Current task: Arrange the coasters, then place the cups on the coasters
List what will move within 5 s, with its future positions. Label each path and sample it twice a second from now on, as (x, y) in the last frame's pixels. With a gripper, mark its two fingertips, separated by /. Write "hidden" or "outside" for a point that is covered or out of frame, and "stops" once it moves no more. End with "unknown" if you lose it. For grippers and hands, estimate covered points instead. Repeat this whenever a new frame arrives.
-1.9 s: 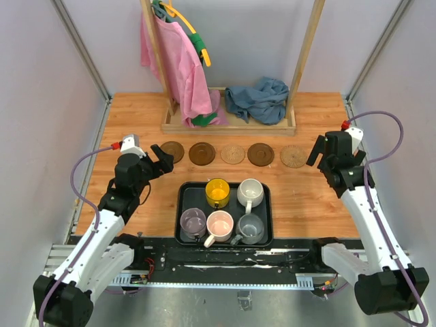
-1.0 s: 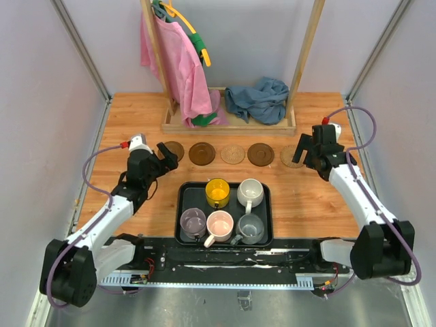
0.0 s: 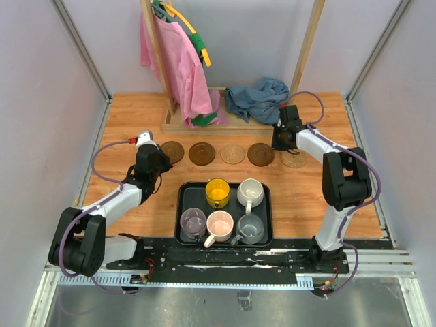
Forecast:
robot's left gripper: (168, 157)/(168, 157) (169, 158)/(169, 158) (169, 160)/(169, 160) (169, 160)/(169, 160) (169, 160)/(169, 160) (169, 159)/(169, 159) (170, 159)/(170, 159) (170, 160)/(170, 160) (171, 160)/(171, 160) (171, 159)/(171, 159) (180, 153)/(180, 153)
robot's right gripper: (273, 149)/(273, 149) (260, 149)/(260, 149) (261, 153)/(261, 153) (263, 150)/(263, 150) (265, 144)/(265, 144) (285, 148)/(285, 148) (291, 160)/(292, 160) (290, 159)/(290, 159) (289, 158)/(290, 158) (290, 156)/(290, 156) (281, 139)/(281, 139)

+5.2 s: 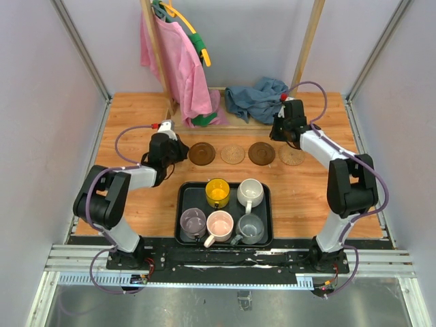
robot's left gripper: (188, 148)/(188, 148) (202, 145)/(202, 145) (204, 147)/(204, 147) (203, 151)/(203, 151) (201, 150)/(201, 150) (202, 149)/(202, 149) (203, 150)/(203, 150) (198, 142)/(198, 142) (183, 149)/(183, 149) (181, 156)/(181, 156) (170, 156)/(170, 156)
robot's right gripper: (271, 136)/(271, 136) (266, 136)/(266, 136) (267, 137)/(267, 137) (267, 136)/(267, 136) (267, 137)/(267, 137) (266, 137)/(267, 137) (266, 137)/(266, 137) (272, 135)/(273, 135) (281, 143)/(284, 143) (285, 147)/(287, 147) (285, 150)/(286, 150)

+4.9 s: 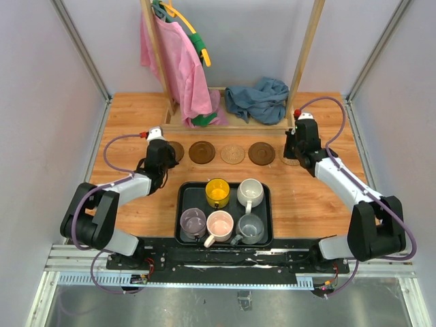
robot's left gripper: (172, 155)/(172, 155) (166, 164)/(166, 164) (167, 165)/(167, 165) (168, 163)/(168, 163) (168, 170)/(168, 170) (164, 160)/(164, 160) (167, 154)/(167, 154) (174, 150)/(174, 150) (187, 156)/(187, 156) (190, 158)/(190, 158) (189, 165)/(190, 165)
robot's right gripper: (286, 149)/(286, 149) (284, 152)/(285, 152) (284, 153)/(284, 153) (284, 153)/(284, 153) (270, 152)/(270, 152) (255, 154)/(255, 154) (267, 142)/(279, 141) (289, 141)/(312, 147) (274, 160)/(299, 161) (255, 182)/(280, 180) (246, 193)/(271, 191)

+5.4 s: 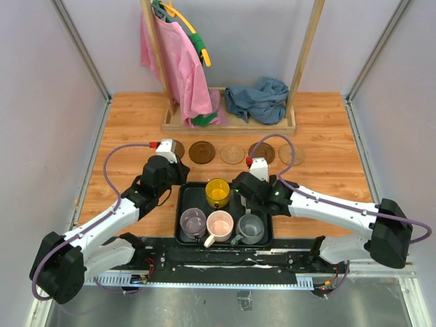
robot's right gripper: (239, 202)/(264, 198) (240, 204)/(265, 201) (254, 207)/(280, 206) (251, 206)/(274, 204) (248, 205)/(266, 202) (249, 206)/(265, 205) (249, 207)/(262, 206) (250, 208)/(258, 207) (250, 208)/(254, 208) (255, 199)/(259, 198) (266, 180)/(270, 179)

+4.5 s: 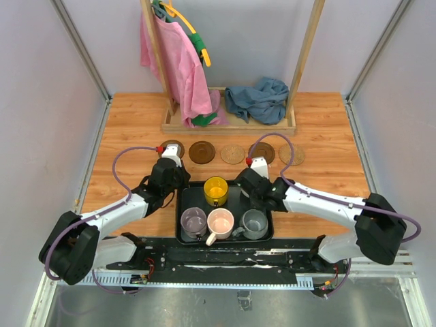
white ceramic mug: (253, 186) hidden (296, 146) (295, 144) (295, 145) (295, 147) stops
robot's right gripper: (255, 198)/(259, 197) (268, 178)/(272, 178) (294, 157)/(298, 158) (292, 157)/(295, 157) (293, 156)/(296, 156) (293, 161)/(296, 161) (292, 161)/(296, 161) (291, 159)/(295, 160) (289, 159)/(299, 161) (288, 161)/(300, 162) (291, 162)/(303, 164)

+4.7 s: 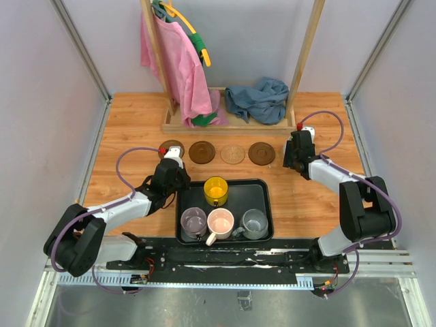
robot's right gripper: (289, 161)/(301, 163) (292, 163)/(304, 165) (293, 165)/(305, 167) (293, 159)/(307, 162) (294, 145)/(303, 146) (286, 137)/(295, 138) (286, 142)/(292, 143) (283, 144)/(289, 144) stops

